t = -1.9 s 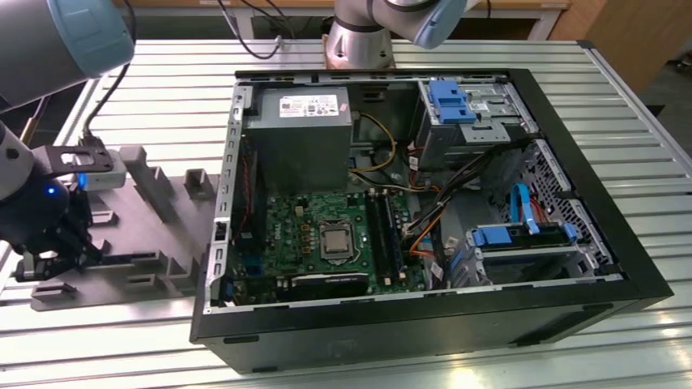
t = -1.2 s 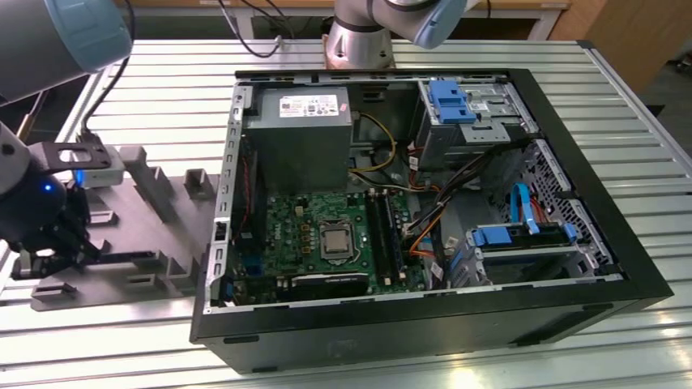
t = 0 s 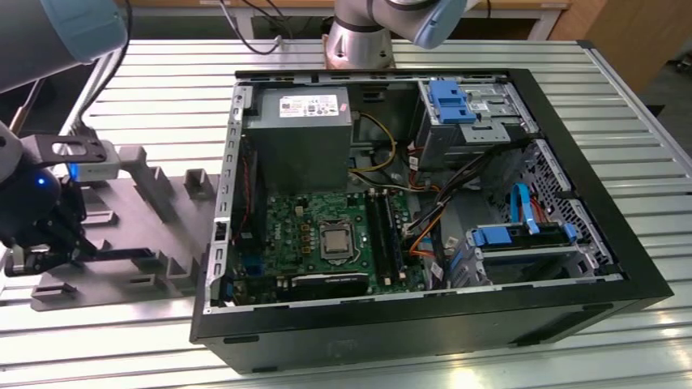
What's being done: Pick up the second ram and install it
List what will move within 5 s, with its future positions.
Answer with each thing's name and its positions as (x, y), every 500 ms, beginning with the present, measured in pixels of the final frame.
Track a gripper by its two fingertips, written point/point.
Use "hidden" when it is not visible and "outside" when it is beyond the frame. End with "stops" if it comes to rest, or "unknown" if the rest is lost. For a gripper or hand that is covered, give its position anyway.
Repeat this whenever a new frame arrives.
RAM stick: (96, 256) (95, 255) (93, 253) (91, 251) (89, 249) (88, 247) (86, 245) (84, 243) (83, 242) stops
gripper: (88, 256)/(88, 257) (87, 254)/(86, 255) (84, 252)/(84, 253) (82, 250)/(82, 251) (80, 249)/(80, 249) (78, 247)/(77, 248) (75, 245)/(75, 246) (73, 243)/(73, 244) (71, 241)/(71, 242) stops

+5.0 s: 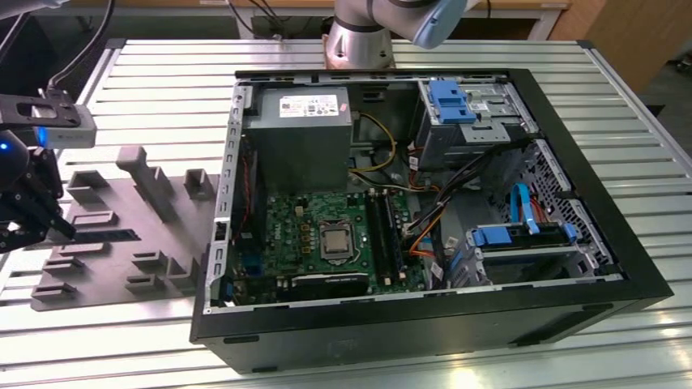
RAM stick: (79, 238) (77, 236) (76, 235) (75, 233) (73, 232) (72, 230) (70, 229) (69, 227) (67, 226) stops
gripper: (67, 237)/(67, 238) (65, 236)/(65, 237) (64, 234)/(63, 236) (62, 233)/(62, 234) (61, 232)/(60, 233) (59, 230)/(58, 231) (57, 229)/(57, 230) (56, 227)/(55, 228) (54, 226)/(53, 227) stops

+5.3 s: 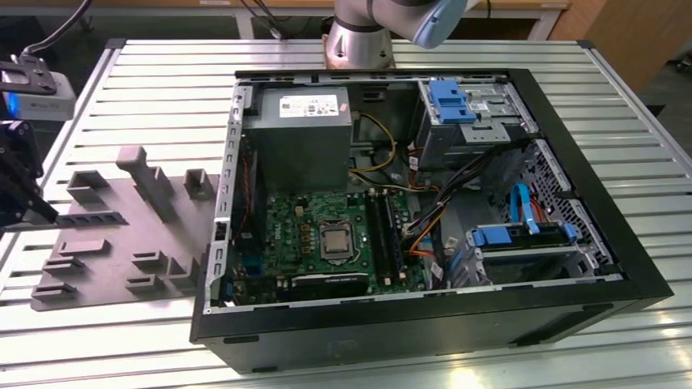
RAM stick: (63, 221) (61, 220) (60, 218) (58, 216) (57, 214) (56, 212) (55, 210) (54, 209) (53, 207) stops
gripper: (49, 221)/(48, 222) (47, 219)/(46, 220) (44, 217)/(44, 218) (42, 215)/(42, 216) (40, 213)/(40, 214) (38, 211)/(38, 212) (36, 209)/(36, 210) (34, 207)/(33, 208) (32, 205)/(31, 206) stops

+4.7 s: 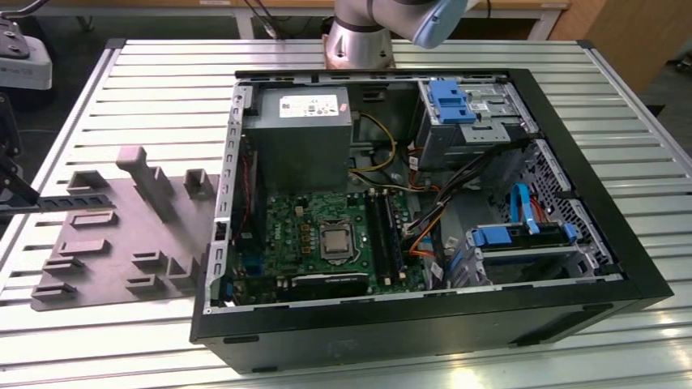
RAM stick: (52, 204) (51, 202) (50, 200) (50, 199) (49, 197) (48, 195) (47, 193) (47, 191) (46, 189) stops
gripper: (29, 203)/(29, 204) (27, 201)/(27, 202) (25, 199)/(25, 201) (23, 198)/(23, 199) (21, 196)/(21, 197) (19, 194)/(19, 195) (17, 192)/(16, 193) (15, 190)/(15, 191) (13, 188)/(12, 189) (10, 186)/(10, 187) (8, 184)/(7, 185)

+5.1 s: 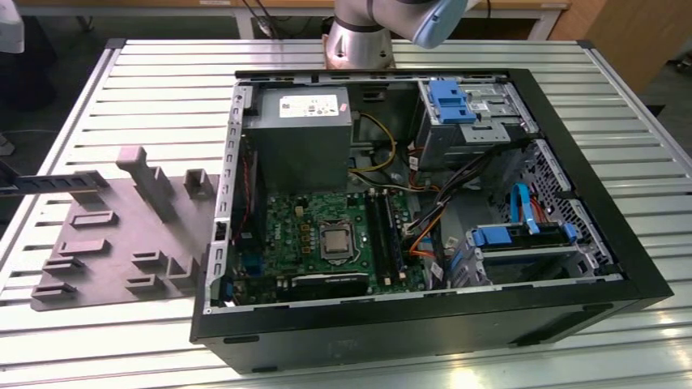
RAM stick: (44, 185) (44, 183) (43, 181) (42, 178) (41, 176) (41, 174) (40, 171) (38, 169) (37, 167) stops
gripper: (7, 184)/(7, 185) (5, 181)/(4, 183) (2, 179)/(2, 180) (0, 177)/outside outside outside outside outside outside outside outside

